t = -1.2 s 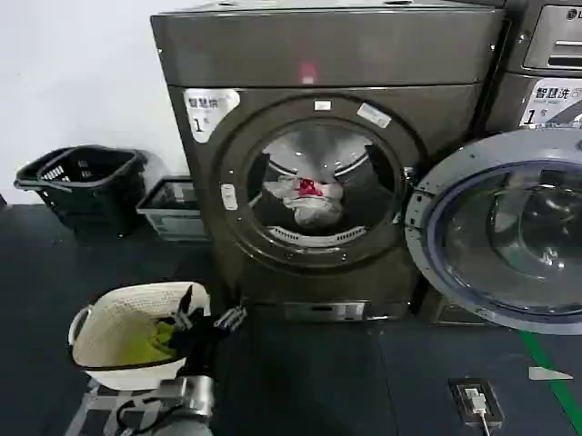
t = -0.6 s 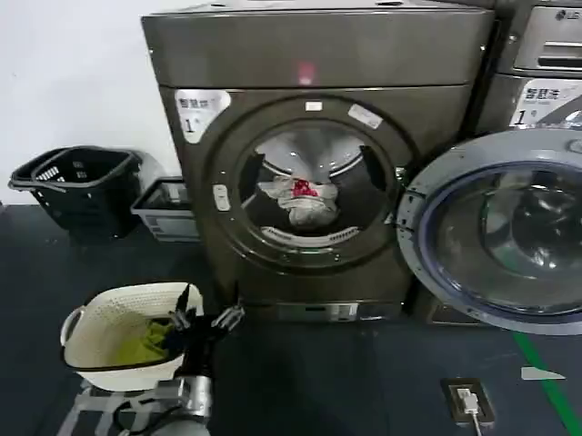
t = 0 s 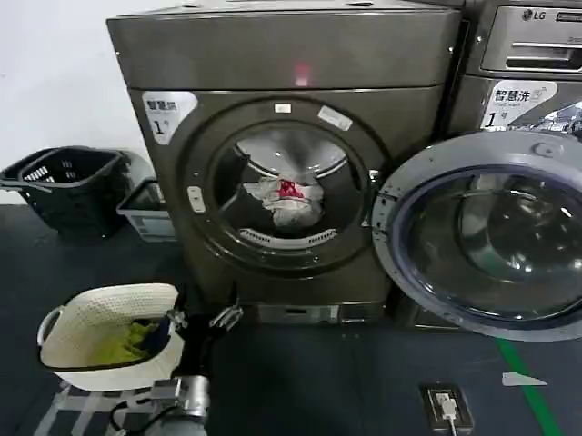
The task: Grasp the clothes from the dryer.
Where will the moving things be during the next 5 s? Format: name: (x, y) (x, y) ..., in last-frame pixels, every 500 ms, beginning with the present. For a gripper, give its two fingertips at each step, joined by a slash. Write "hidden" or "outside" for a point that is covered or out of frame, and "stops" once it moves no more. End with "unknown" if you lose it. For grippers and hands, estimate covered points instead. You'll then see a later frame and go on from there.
grey and red garment: (287, 200) (271, 202) (260, 203) (258, 207) (258, 215) (258, 225) (254, 236) (253, 252) (253, 267) (250, 276) (250, 276)
robot's left gripper: (199, 277)/(235, 275) (200, 278)/(237, 276) (204, 274)/(241, 273) (204, 272)/(241, 271) (203, 272)/(241, 271) (204, 270)/(241, 269) (204, 269)/(241, 268) (202, 268)/(239, 267) (202, 262)/(238, 260) (220, 212)/(250, 209) (243, 186)/(269, 187)

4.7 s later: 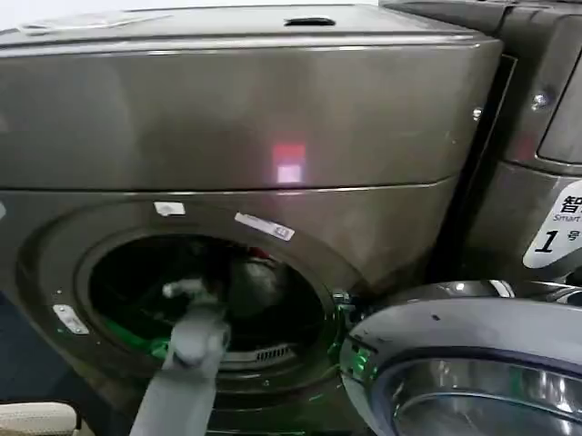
grey and red garment: (250, 276) (250, 276) (250, 276) (252, 278) (252, 279) (253, 275) (250, 262) (243, 254) (239, 254) (237, 259) (237, 260)
robot's left gripper: (228, 195)/(256, 192) (260, 190)/(283, 199) (284, 231)/(289, 255) (266, 258)/(267, 281) (267, 276)/(267, 276) (272, 276)/(272, 276) (284, 254)/(284, 254) (285, 199)/(285, 199) (242, 187)/(242, 187) (229, 188)/(229, 188) (232, 189)/(232, 189)

